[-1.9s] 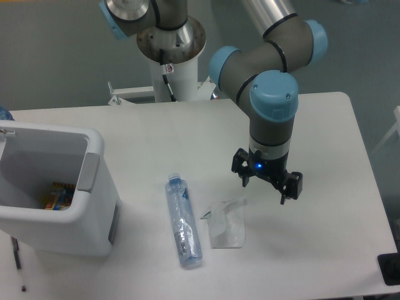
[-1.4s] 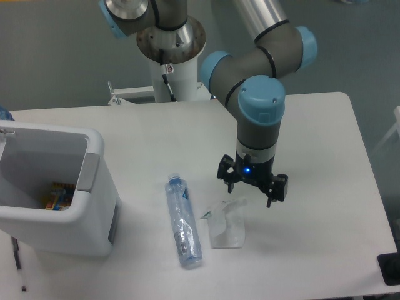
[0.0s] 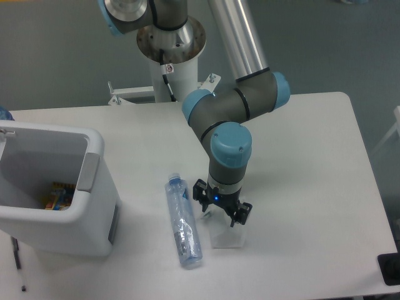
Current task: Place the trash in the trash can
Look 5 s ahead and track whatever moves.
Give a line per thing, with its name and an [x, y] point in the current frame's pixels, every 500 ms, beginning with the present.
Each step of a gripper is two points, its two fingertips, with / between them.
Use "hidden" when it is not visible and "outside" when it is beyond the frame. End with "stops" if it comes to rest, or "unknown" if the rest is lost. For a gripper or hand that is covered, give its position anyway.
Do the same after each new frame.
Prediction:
white translucent plastic bag: [226, 225] [220, 234] [222, 243] [225, 251] [201, 240] [160, 214] [121, 198] [96, 199] [71, 201] [64, 199] [64, 199]
gripper: [232, 223]/[206, 209] [220, 219]/[215, 217] [220, 221]/[220, 221] [217, 235]/[217, 235] [205, 229]/[205, 229] [151, 196]/[151, 196] [100, 159]/[100, 159] [57, 152]/[41, 144] [70, 162]/[22, 138] [164, 197]/[116, 182] [208, 231]/[165, 224]

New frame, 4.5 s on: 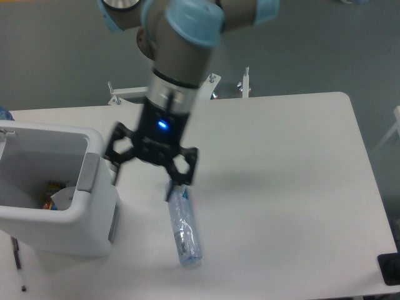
clear plastic bottle: [184, 222] [184, 222] [184, 222] [184, 222] [183, 222] hidden hidden hidden hidden [175, 220] [173, 223]
gripper: [164, 197]/[116, 182] [208, 231]/[165, 224] [212, 247]/[172, 243] [210, 259]/[172, 259] [209, 256]/[172, 256] [208, 254]/[172, 255] [208, 253]/[175, 256] [202, 253]/[179, 255] [197, 253]/[179, 255] [191, 256]/[173, 257] [200, 254]/[179, 255]

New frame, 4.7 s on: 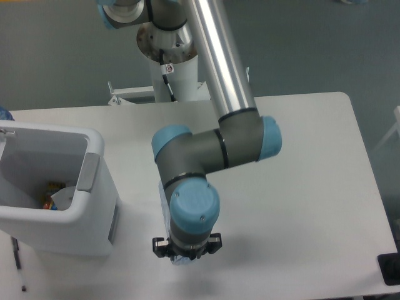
clear plastic bottle: [175, 220] [171, 225] [149, 217] [112, 201] [71, 188] [31, 175] [41, 176] [57, 178] [68, 179] stops
colorful snack wrapper: [55, 196] [55, 196] [55, 196] [55, 196] [55, 196] [55, 196] [50, 197] [43, 197] [39, 197] stops
gripper: [194, 255]/[175, 256] [198, 256]/[175, 256] [171, 254]/[141, 249] [119, 216]/[84, 204] [32, 197]/outside [18, 197]/outside [39, 203]/outside [102, 215]/[50, 187] [233, 223]/[186, 208] [268, 218]/[226, 209] [270, 203]/[236, 183]

